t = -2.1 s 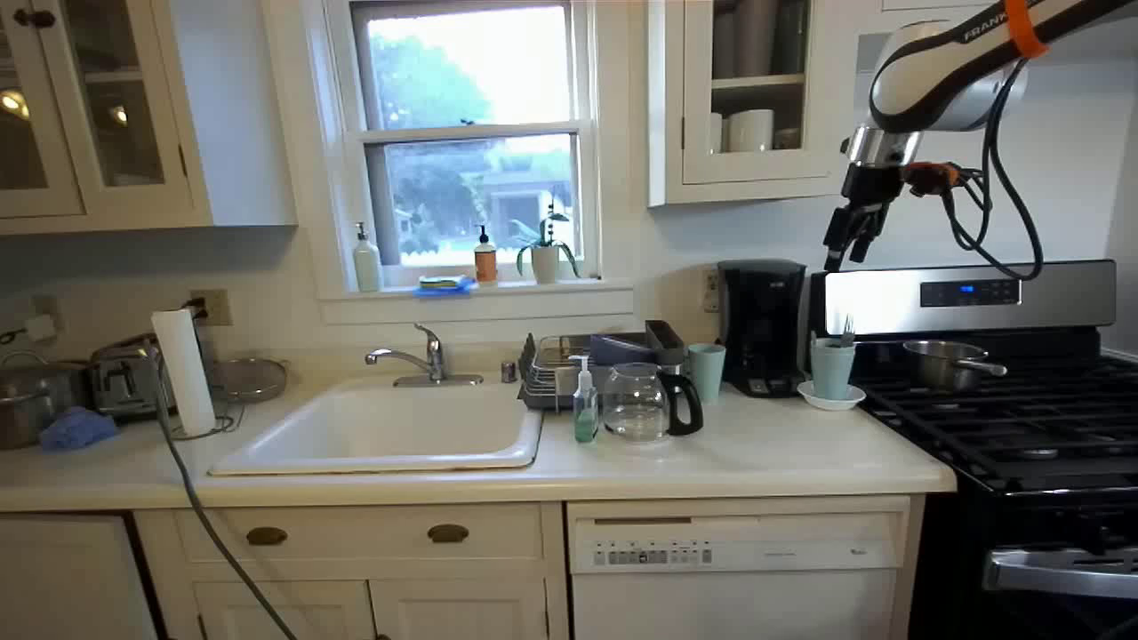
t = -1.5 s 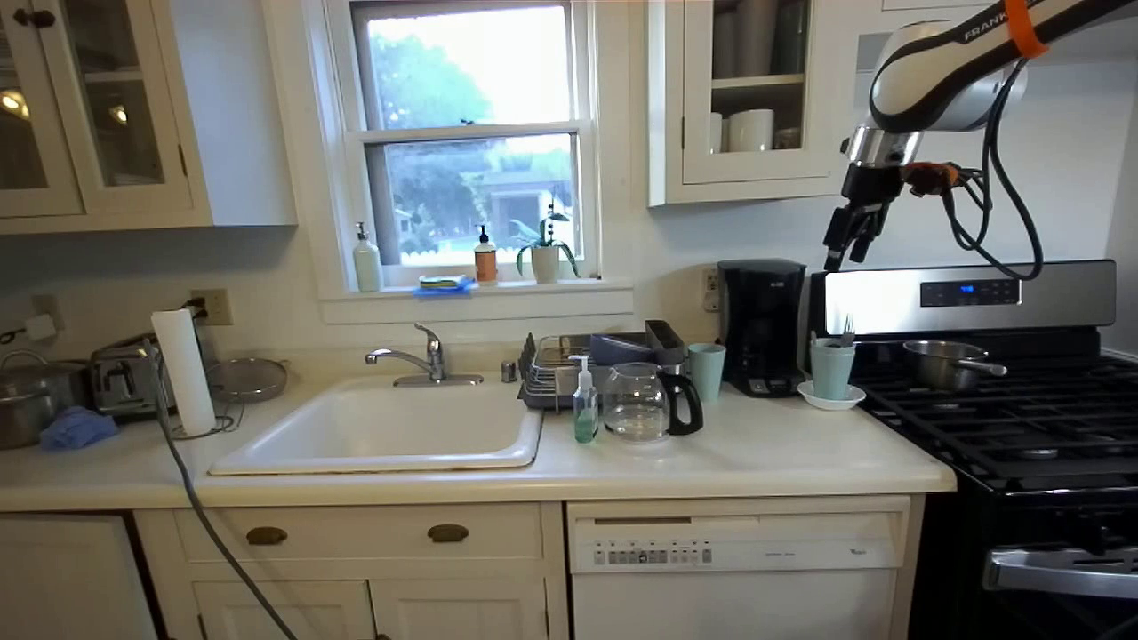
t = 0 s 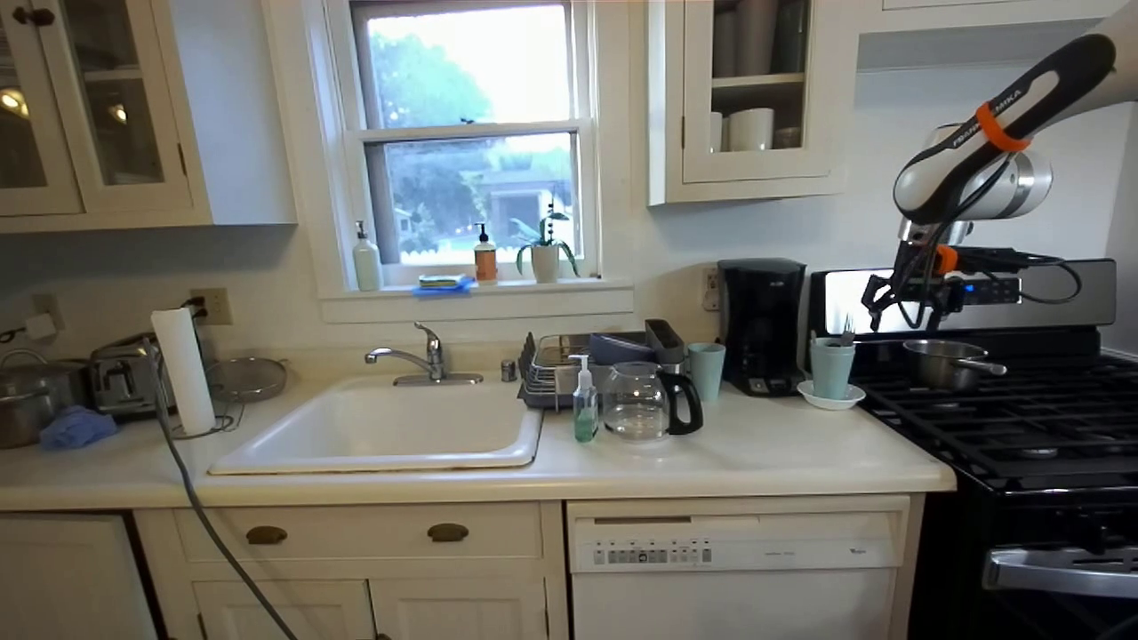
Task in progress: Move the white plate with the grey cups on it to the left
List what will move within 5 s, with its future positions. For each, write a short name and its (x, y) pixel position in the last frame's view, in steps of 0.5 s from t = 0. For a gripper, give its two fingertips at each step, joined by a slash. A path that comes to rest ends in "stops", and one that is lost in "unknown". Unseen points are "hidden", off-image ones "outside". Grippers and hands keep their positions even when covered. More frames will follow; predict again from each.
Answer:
gripper: (928, 332)/(876, 330) (931, 374)/(877, 358) (936, 381)/(882, 363) (931, 399)/(879, 377) (897, 405)/(856, 375) (882, 407)/(846, 376) (883, 409)/(846, 378) (877, 413)/(844, 383) (860, 410)/(839, 388) (855, 410)/(843, 395) (852, 409)/(849, 405)

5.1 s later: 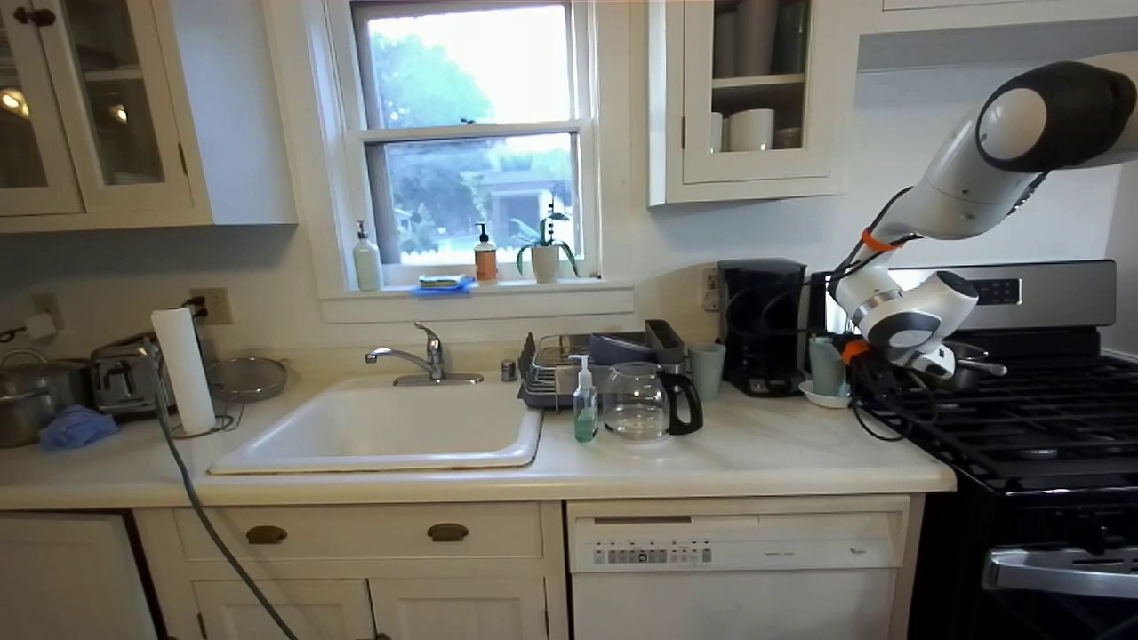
white plate: (830, 393) (830, 393) (830, 393) (825, 391) (802, 394) (772, 401) (769, 406) (753, 412) (728, 412) (715, 411) (707, 416)
grey-green cup: (829, 366) (830, 365) (832, 365) (828, 361) (805, 363) (776, 369) (772, 374) (756, 380) (731, 381) (718, 381) (708, 387)
metal fork: (837, 350) (839, 349) (840, 349) (836, 343) (813, 342) (781, 346) (778, 351) (761, 357) (736, 359) (723, 360) (713, 366)
gripper: (851, 407)/(849, 404) (852, 407)/(850, 405) (855, 408)/(853, 405) (855, 405)/(853, 403) (832, 410)/(829, 407) (800, 414)/(797, 411) (800, 416)/(797, 413) (784, 428)/(781, 425) (755, 421)/(752, 418) (740, 421)/(738, 419) (733, 426)/(731, 424)

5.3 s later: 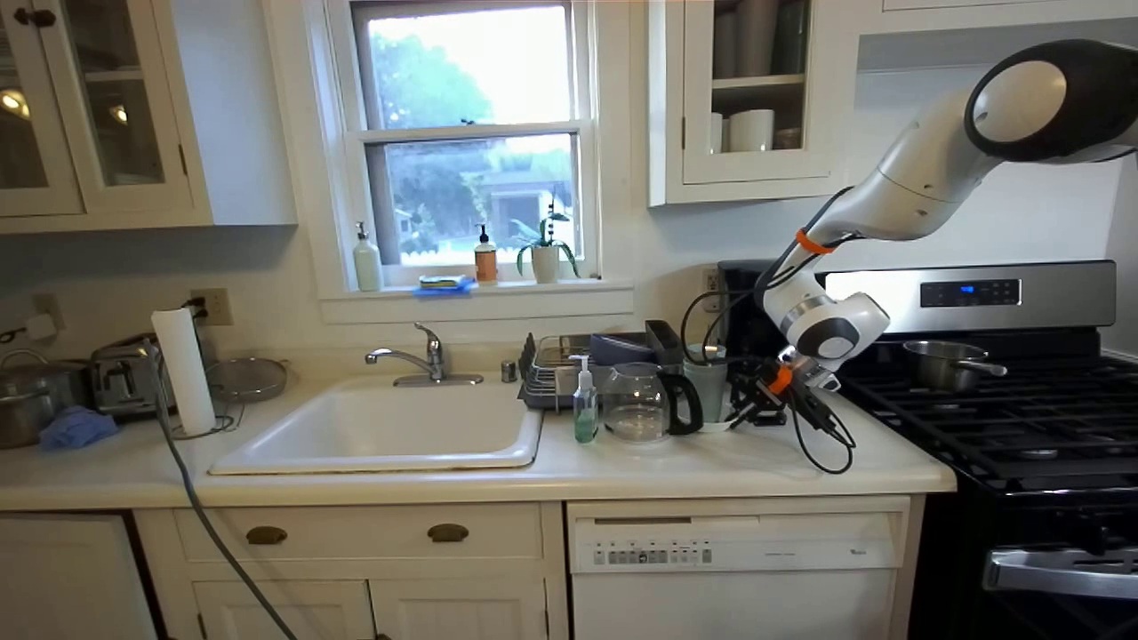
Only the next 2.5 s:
gripper: (731, 427)/(727, 423) (738, 428)/(718, 408) (739, 416)/(720, 397) (740, 411)/(724, 395) (758, 400)/(736, 379) (777, 367)/(739, 346)

